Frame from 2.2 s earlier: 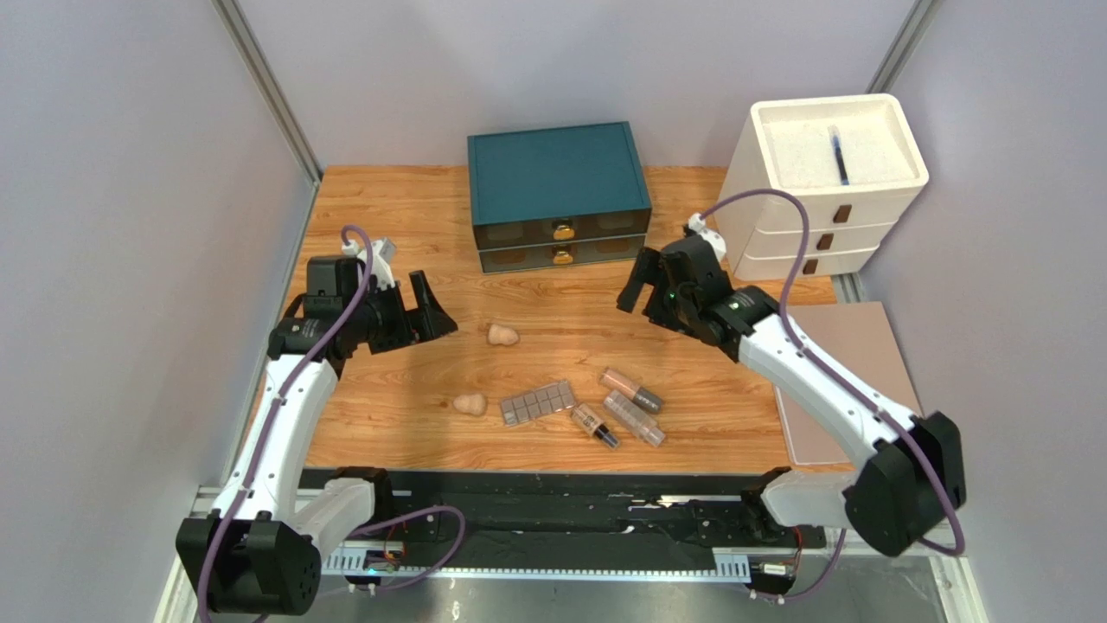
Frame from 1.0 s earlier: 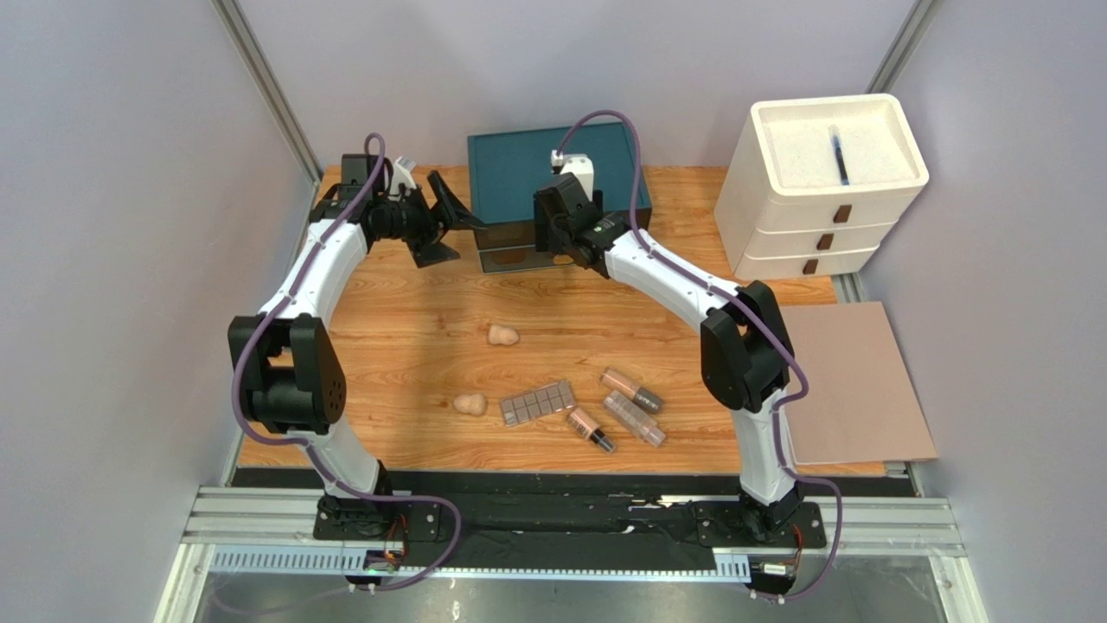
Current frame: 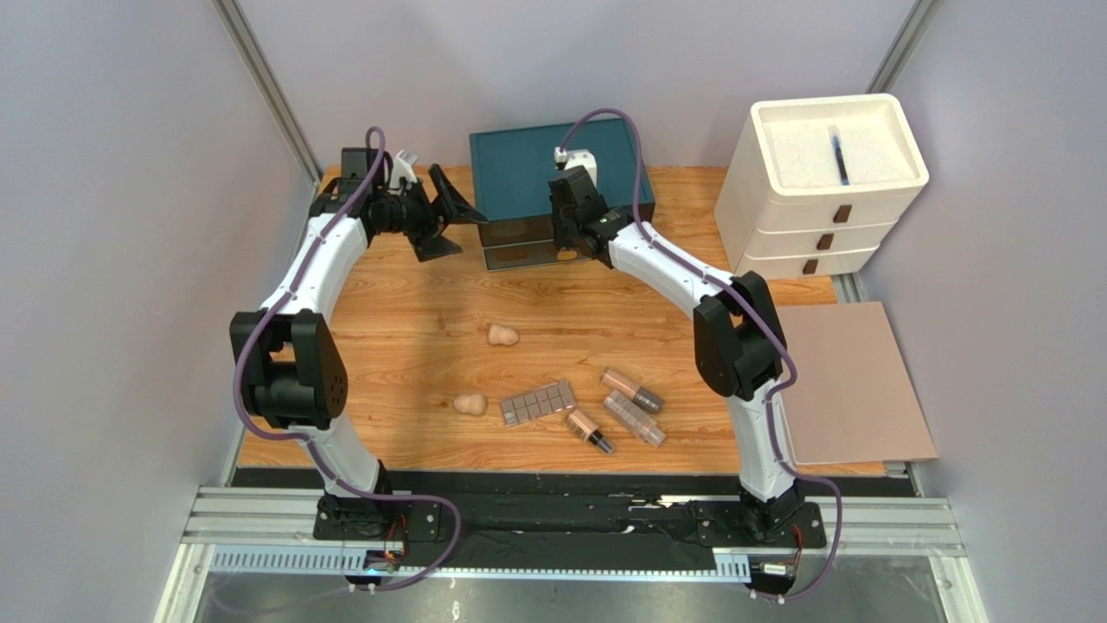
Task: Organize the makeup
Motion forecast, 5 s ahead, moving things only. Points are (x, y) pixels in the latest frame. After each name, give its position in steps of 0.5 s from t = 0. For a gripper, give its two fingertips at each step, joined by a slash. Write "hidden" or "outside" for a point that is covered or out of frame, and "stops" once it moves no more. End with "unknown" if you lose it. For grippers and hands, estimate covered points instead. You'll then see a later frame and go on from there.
teal drawer organizer: (562, 192) (576, 211) stops
clear drawer with gold knob: (564, 208) (580, 229) (583, 232) (584, 238) (586, 252) (589, 267) stops
clear drawer with gold knob: (564, 239) (580, 260) stops
robot's left gripper: (461, 247)/(485, 220) (462, 250)/(485, 222) (491, 228)/(517, 209) (512, 218)/(512, 217) (516, 211)/(516, 211) (516, 211)/(516, 211) (504, 204)/(505, 204) (492, 252)/(498, 249) (484, 275)/(490, 272) (482, 277)/(488, 275) (482, 287)/(488, 285)
robot's right gripper: (568, 230)/(580, 229) (580, 251)/(594, 250) (582, 257)/(596, 256) (583, 262)/(597, 260) (587, 281)/(601, 279) (583, 312)/(615, 306) (592, 353)/(639, 336) (578, 438)/(612, 409) (567, 441)/(584, 423) (556, 390)/(567, 380) (545, 254)/(557, 243)

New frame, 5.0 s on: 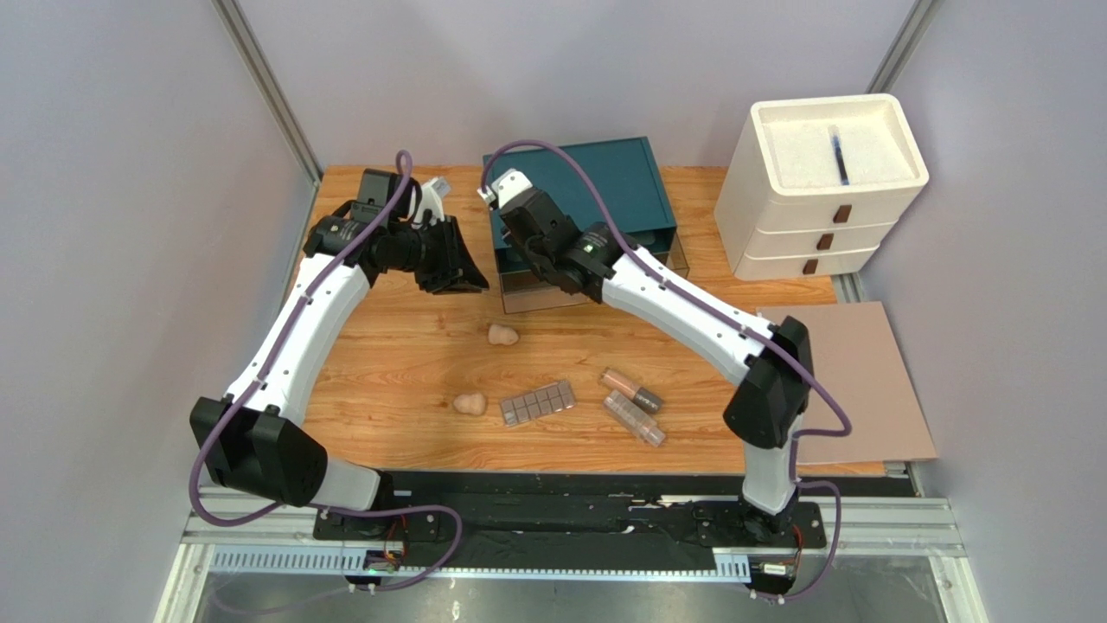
clear cosmetic bottle: (633, 419) (633, 419) (633, 419) (633, 419) (633, 421) (615, 405) (591, 357) (587, 263) (585, 261) hidden (605, 251)
robot's right gripper: (545, 254)/(557, 243) (539, 261)/(558, 242) (537, 268)/(576, 234) (600, 369)/(640, 346) (609, 416)/(641, 403) (611, 428)/(619, 425) (571, 341)/(586, 331) (574, 260)/(588, 250) (566, 268)/(596, 246) (585, 278)/(619, 257) (627, 391)/(661, 371)

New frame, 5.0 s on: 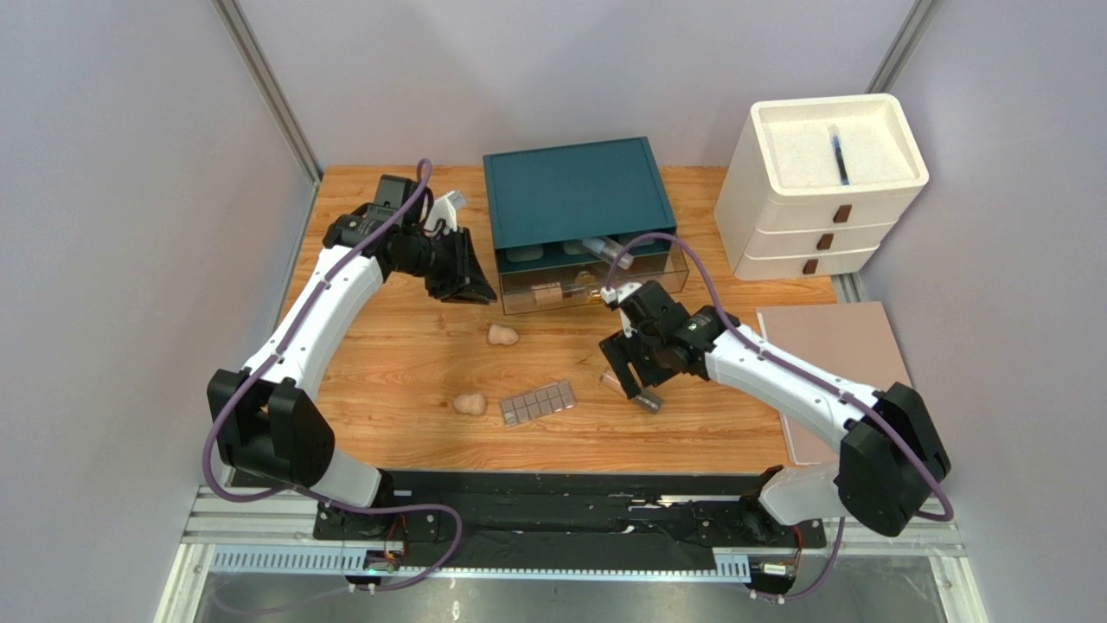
clear drawer with gold knob: (590, 272) (590, 272) (590, 272) (590, 272) (590, 272) (590, 272) (590, 272) (589, 269) (587, 255) (583, 234) (583, 234)
foundation bottle with black pump: (560, 291) (560, 291) (560, 291) (560, 291) (560, 291) (559, 292) (559, 292) (557, 290) (553, 275) (550, 253) (550, 253)
clear cosmetic bottle: (605, 251) (588, 264) (579, 272) (581, 273) (583, 275) (584, 273) (589, 265) (593, 260) hidden hidden hidden
peach tube with gray cap: (631, 389) (626, 396) (619, 405) hidden hidden hidden (561, 272) (557, 274) (555, 267) hidden hidden
robot's left gripper: (490, 300)/(496, 298) (490, 300)/(496, 298) (490, 301)/(495, 298) (490, 300)/(495, 298) (490, 301)/(495, 298) (489, 296)/(495, 294) (498, 246)/(499, 246) (508, 235)/(508, 235) stops
robot's right gripper: (626, 387)/(660, 367) (622, 401)/(634, 395) (608, 368)/(617, 361) (588, 275)/(596, 266) (572, 257)/(579, 247) (564, 268)/(594, 238) (591, 286)/(592, 285) (607, 334)/(607, 334) (587, 288)/(587, 288) (583, 263)/(583, 263) (601, 305)/(633, 320)

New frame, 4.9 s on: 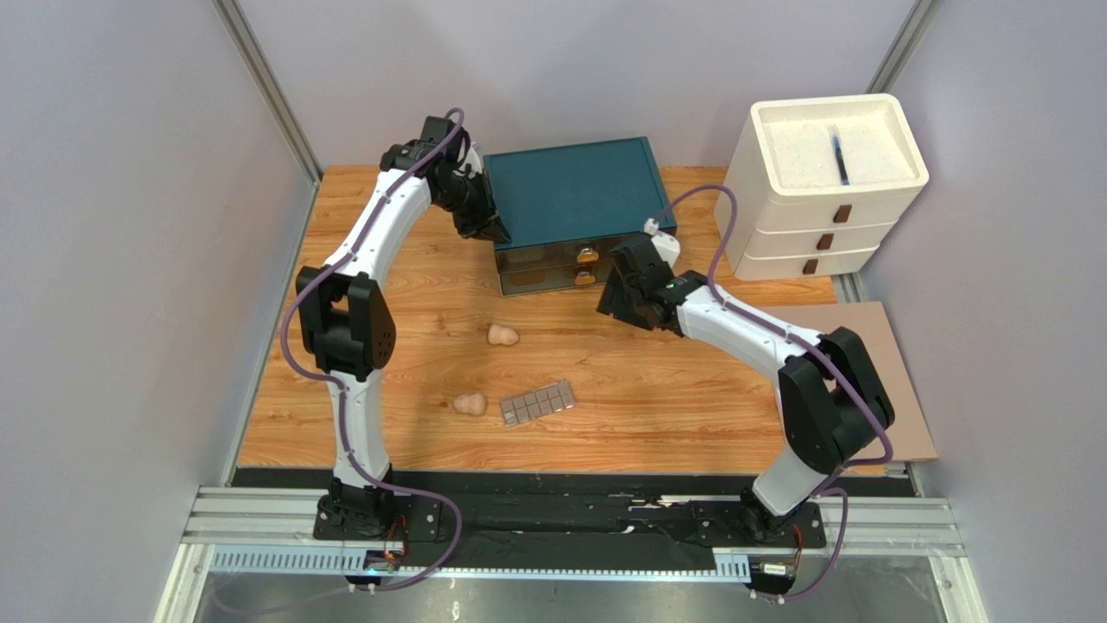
clear drawer with gold knob: (583, 263) (583, 263) (583, 263) (583, 263) (587, 281) (592, 293) stops
robot's left gripper: (511, 240)/(511, 240) (513, 240)/(513, 240) (516, 240)/(516, 240) (516, 240)/(516, 240) (516, 242)/(516, 242) (518, 245)/(518, 245) (512, 219)/(512, 219) (483, 222)/(484, 221) (482, 247)/(482, 247) stops
robot's right gripper: (603, 306)/(629, 315) (587, 280)/(608, 308) (583, 271)/(595, 301) (584, 276)/(591, 296) (590, 298)/(594, 311) (610, 332)/(626, 354) (556, 353)/(584, 348) (536, 409)/(549, 379) (534, 418)/(539, 382) (537, 419)/(540, 386) (547, 408)/(547, 408)

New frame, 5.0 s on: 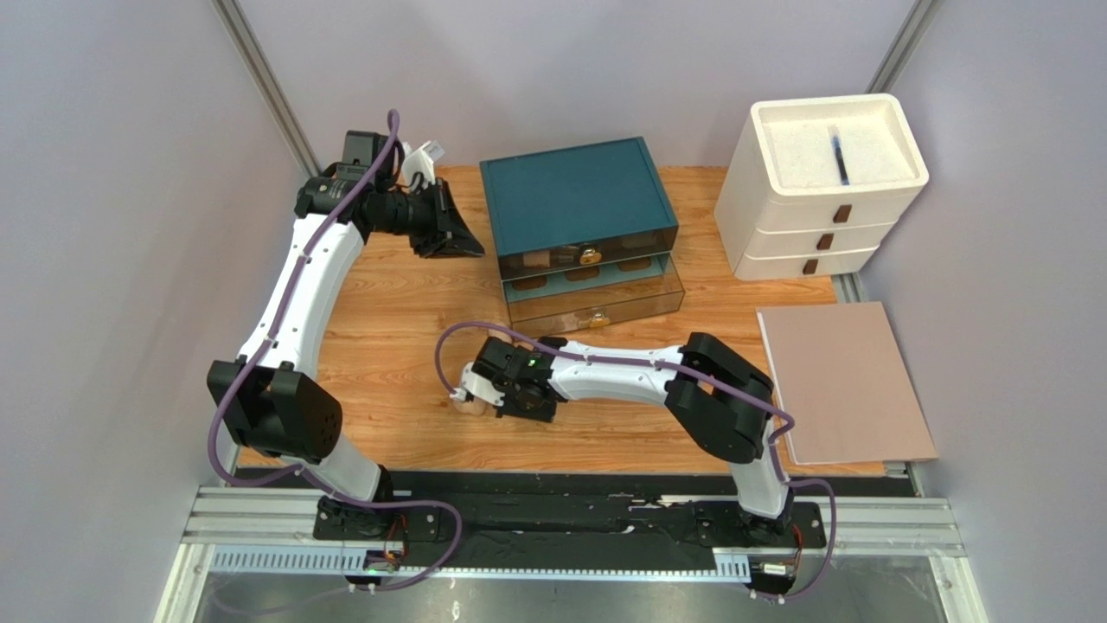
beige makeup sponge: (469, 403) (469, 403) (469, 403) hidden hidden hidden hidden hidden (534, 313) stops
robot's left gripper: (482, 251)/(482, 251) (481, 256)/(482, 256) (444, 322)/(459, 317) (405, 328)/(428, 316) (407, 330)/(429, 317) (411, 335)/(432, 322) (426, 352)/(445, 338) (449, 353)/(467, 339) (479, 332)/(496, 318) (499, 334)/(504, 331) (494, 329)/(494, 329)
robot's right gripper: (543, 408)/(543, 408) (533, 386)/(539, 370) (506, 398)/(519, 373) (462, 430)/(472, 400) (472, 396)/(474, 392) (494, 385)/(494, 384) (548, 285)/(549, 284) (544, 310)/(581, 278) (557, 283)/(601, 253) (589, 273)/(639, 249) (596, 277)/(648, 256)

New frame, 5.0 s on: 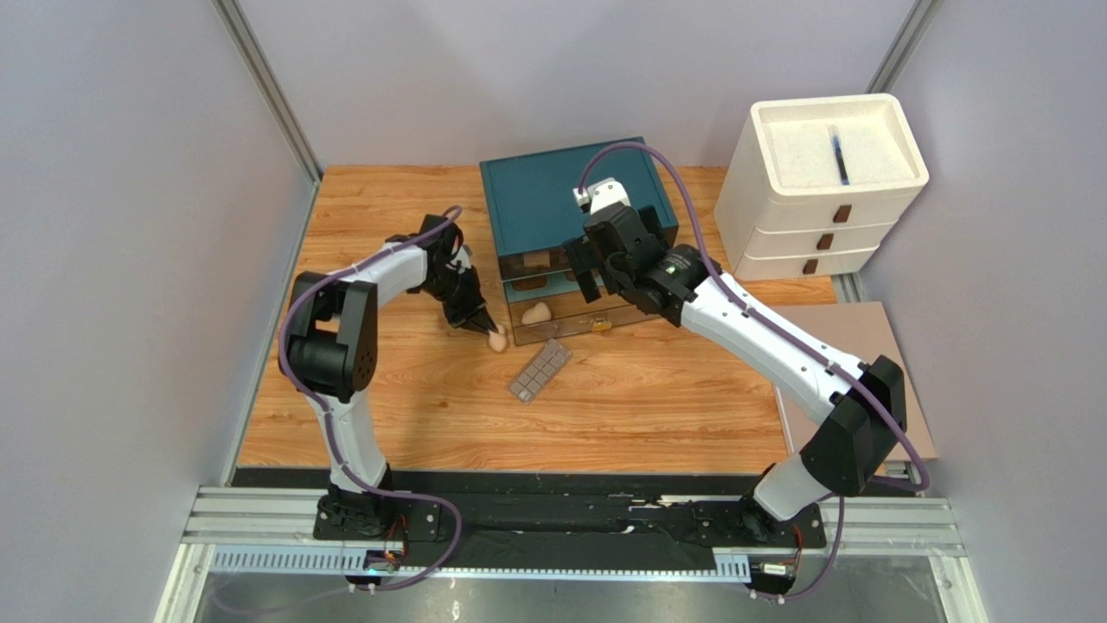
eyeshadow palette: (540, 370) (540, 370) (540, 370) (540, 370) (540, 370) (540, 370) (540, 367) (545, 377) (563, 387) (587, 329) (610, 287)
beige makeup sponge: (496, 337) (498, 288) (519, 304) (517, 286) hidden hidden hidden hidden hidden hidden hidden
robot's left gripper: (495, 331)/(495, 331) (495, 282)/(495, 282) (513, 299)/(526, 294) (506, 291)/(534, 280) (496, 351)/(529, 359) (508, 376)/(541, 392) (517, 371)/(543, 385) (529, 379)/(547, 390) (534, 409)/(553, 423) (572, 324)/(593, 338) (584, 290)/(601, 306)
robot's right gripper: (596, 277)/(647, 255) (592, 314)/(643, 301) (595, 318)/(646, 307) (601, 324)/(653, 314) (605, 332)/(657, 322) (615, 335)/(668, 327) (625, 335)/(678, 329) (629, 338)/(682, 334) (636, 339)/(689, 336) (649, 329)/(702, 330) (663, 322)/(716, 326)

